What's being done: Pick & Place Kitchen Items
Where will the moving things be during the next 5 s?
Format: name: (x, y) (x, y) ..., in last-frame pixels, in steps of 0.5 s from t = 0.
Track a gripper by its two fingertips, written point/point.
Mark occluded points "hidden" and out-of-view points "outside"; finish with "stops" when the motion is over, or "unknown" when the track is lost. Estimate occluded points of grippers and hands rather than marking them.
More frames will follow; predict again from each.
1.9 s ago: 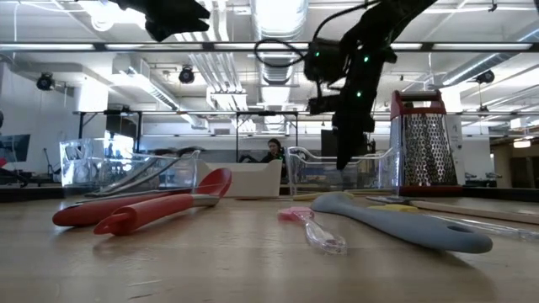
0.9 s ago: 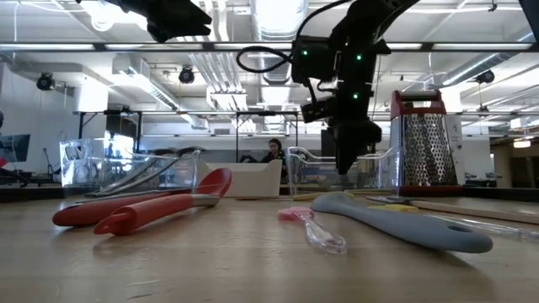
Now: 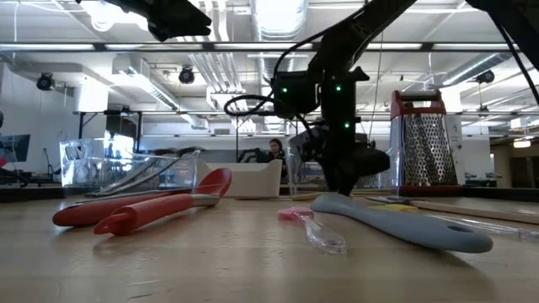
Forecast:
knife with pale yellow handle: (296, 196) (296, 197) (295, 198) (297, 157) (301, 106) (320, 126) (340, 146) (348, 167) (354, 189) stops
robot's right gripper: (342, 201)/(334, 195) (337, 203)/(330, 200) (337, 204)/(335, 202) (339, 180)/(337, 179) (340, 117)/(339, 117) (355, 127)/(356, 127) (362, 149)/(362, 148) (369, 166)/(369, 166) (376, 188)/(376, 188) (374, 183)/(374, 182) (361, 129)/(362, 130)

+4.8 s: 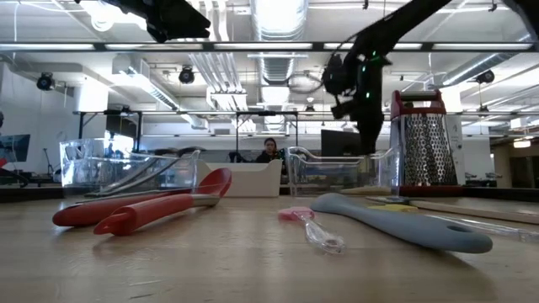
robot's left gripper: (209, 34)/(210, 25) (209, 34)/(210, 25) (209, 34)/(210, 25) (208, 36)/(209, 27) (208, 36)/(209, 27) (209, 38)/(209, 30) (205, 49)/(205, 42) (200, 57)/(200, 49) (193, 67)/(192, 59) (192, 68)/(190, 61) (190, 71)/(188, 63)
robot's right gripper: (366, 155)/(368, 154) (361, 90)/(363, 92) (370, 46)/(369, 53) (398, 84)/(400, 87) (414, 154)/(426, 156) (418, 188)/(439, 187) (401, 180)/(421, 179) (365, 155)/(385, 159) (326, 136)/(347, 146) (343, 165)/(374, 172) (367, 225)/(401, 224)

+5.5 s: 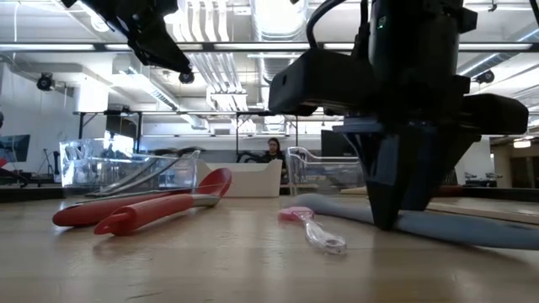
gray silicone spoon: (413, 222) (407, 219) (377, 205) (380, 208) (392, 208) (383, 210) (384, 209) (389, 211) (371, 186) (336, 112) (316, 49)
robot's left gripper: (189, 71)/(188, 63) (189, 71)/(188, 63) (189, 71)/(188, 63) (183, 77)/(183, 69) (186, 74)/(186, 65) (187, 74)/(186, 65) (187, 74)/(186, 65) (187, 73)/(186, 65) (187, 73)/(187, 65) (189, 72)/(189, 63) (214, 48)/(213, 32)
robot's right gripper: (390, 241)/(403, 239) (379, 214)/(388, 213) (373, 126)/(373, 126) (375, 108)/(375, 108) (353, 152)/(363, 152) (334, 163)/(352, 163) (344, 202)/(363, 202) (344, 226)/(356, 226) (334, 209)/(338, 209) (309, 102)/(312, 104) (308, 33)/(311, 34)

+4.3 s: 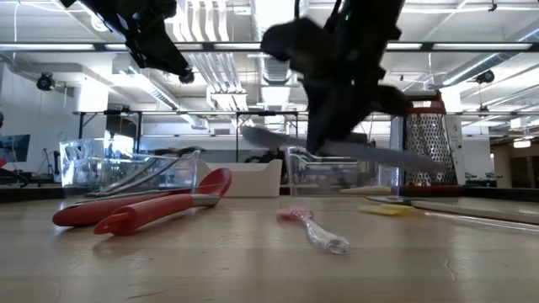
gray silicone spoon: (344, 150) (324, 56) (305, 37) (285, 18) (269, 2) (269, 2) (243, 17) (201, 52) (158, 93) (147, 136) (144, 155)
robot's left gripper: (187, 73)/(187, 65) (211, 66)/(212, 55) (212, 44)/(207, 26) (250, 10)/outside outside outside (264, 2)/outside (192, 65)/(195, 63) (155, 111)/(159, 111) (140, 151)/(145, 150) (135, 167)/(141, 166)
robot's right gripper: (312, 150)/(316, 152) (313, 56)/(316, 58) (281, 5)/(284, 7) outside outside outside outside (306, 38)/(316, 47) (308, 49)/(316, 55) (310, 56)/(318, 61) (315, 68)/(323, 72)

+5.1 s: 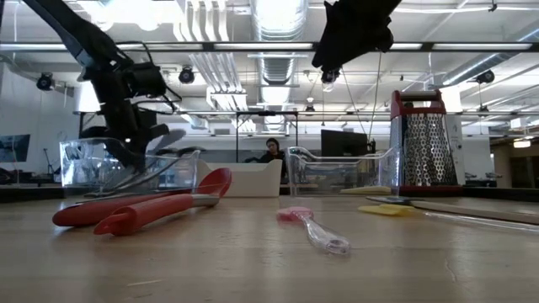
gray silicone spoon: (143, 159) (141, 169) stops
robot's left gripper: (135, 171)/(140, 170) (131, 176)/(142, 176) (135, 151)/(154, 148) (166, 87)/(177, 74) (161, 58)/(150, 35) (153, 112)/(131, 103) (150, 147)/(127, 148) (143, 174)/(126, 178) (142, 190)/(126, 194) (141, 197)/(130, 201) (139, 199)/(137, 200)

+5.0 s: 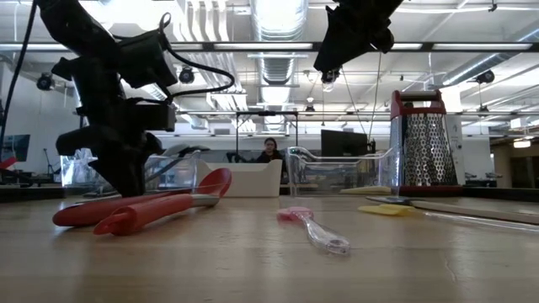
metal knife: (131, 196) (172, 133) (236, 44) (265, 13) (293, 3) (297, 3) (305, 9) (333, 39) (348, 85) (349, 127) (350, 153)
robot's left gripper: (139, 199)/(137, 200) (170, 148)/(168, 148) (241, 14)/(240, 10) outside outside outside outside (236, 34)/(238, 24) (226, 21)/(228, 9) (225, 21)/(227, 10) (223, 30)/(224, 20)
robot's right gripper: (317, 70)/(322, 72) (324, 70)/(328, 72) (321, 50)/(326, 52) (292, 7)/(299, 13) outside/(293, 4) outside/(289, 1) outside (342, 40)/(344, 42) (350, 100)/(352, 100) (349, 133)/(350, 133) (358, 160)/(358, 160)

